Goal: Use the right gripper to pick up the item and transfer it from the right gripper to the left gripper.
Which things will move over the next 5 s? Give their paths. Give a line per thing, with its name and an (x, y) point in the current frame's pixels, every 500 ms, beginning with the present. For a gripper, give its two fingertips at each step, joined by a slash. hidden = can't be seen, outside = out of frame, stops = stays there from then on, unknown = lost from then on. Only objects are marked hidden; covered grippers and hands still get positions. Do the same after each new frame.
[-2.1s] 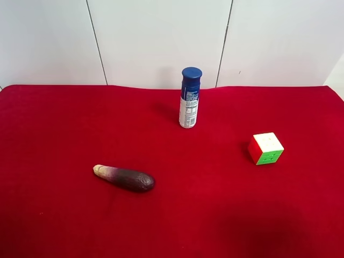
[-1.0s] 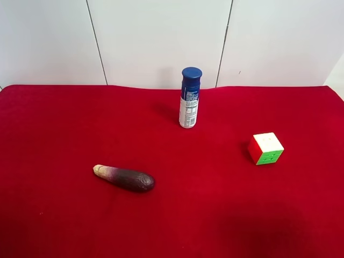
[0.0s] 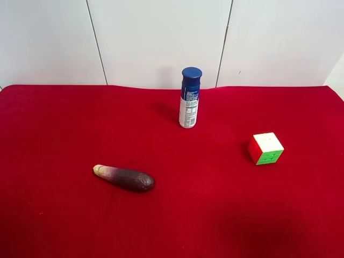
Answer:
Rubik's cube: (266, 149) (266, 149) (266, 149) (266, 149) (266, 149) (266, 149) (266, 149) (266, 149) (267, 149) (271, 146) (267, 136)
right gripper: outside outside outside outside (274, 119)/(324, 115) (260, 136)/(303, 131) (253, 147)/(293, 141) (251, 149)/(289, 143) (254, 149)/(285, 143) (259, 146)/(283, 140) (255, 135)/(279, 129)

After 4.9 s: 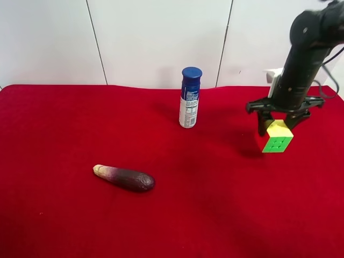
Rubik's cube: (274, 136) (246, 134) (218, 132) (190, 130) (155, 132) (126, 134) (107, 136) (90, 136) (86, 132) stops
left gripper: outside outside outside outside outside (50, 120)/(22, 156) (64, 112)/(39, 153) (78, 105)/(55, 149) (88, 106)/(66, 150) (92, 110)/(70, 148) (91, 115)/(69, 143)
right gripper: (262, 135)/(286, 130) (234, 135)/(257, 127) (206, 135)/(227, 124) (178, 135)/(197, 121) (146, 143)/(161, 121) (119, 149)/(131, 120) (101, 151)/(114, 120) (84, 151)/(98, 118) (77, 146)/(94, 114) (72, 147)/(93, 109) (69, 153)/(97, 104)

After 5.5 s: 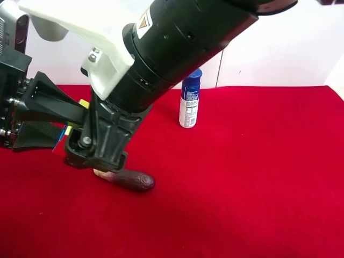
Rubik's cube: (85, 133) (87, 133) (85, 137) (84, 139) (84, 139) (84, 138) (84, 138) (84, 138) (74, 131) (63, 125) (55, 126)
left gripper: (90, 119)/(69, 139) (91, 120)/(69, 139) (90, 125)/(68, 142) (90, 126)/(68, 144) (90, 126)/(68, 144) (90, 126)/(68, 143) (90, 126)/(68, 143) (90, 125)/(68, 142) (83, 123)/(59, 133) (74, 120)/(49, 124) (68, 124)/(42, 121)
right gripper: (66, 159)/(99, 99) (170, 163)/(186, 92) (236, 180)/(251, 103) (316, 254)/(322, 169) outside outside outside outside outside outside outside

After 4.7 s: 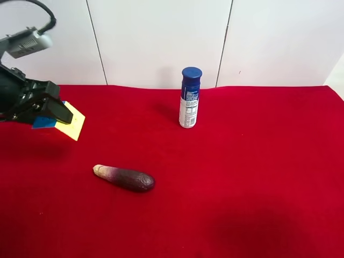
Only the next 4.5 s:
Rubik's cube: (59, 122) (61, 131) (69, 138) (71, 139) stops
left gripper: (71, 119)/(45, 119) (73, 129)/(48, 127) (81, 136)/(57, 134) (84, 132)/(54, 132) (84, 124)/(42, 126) (66, 108)/(21, 113) outside outside outside outside

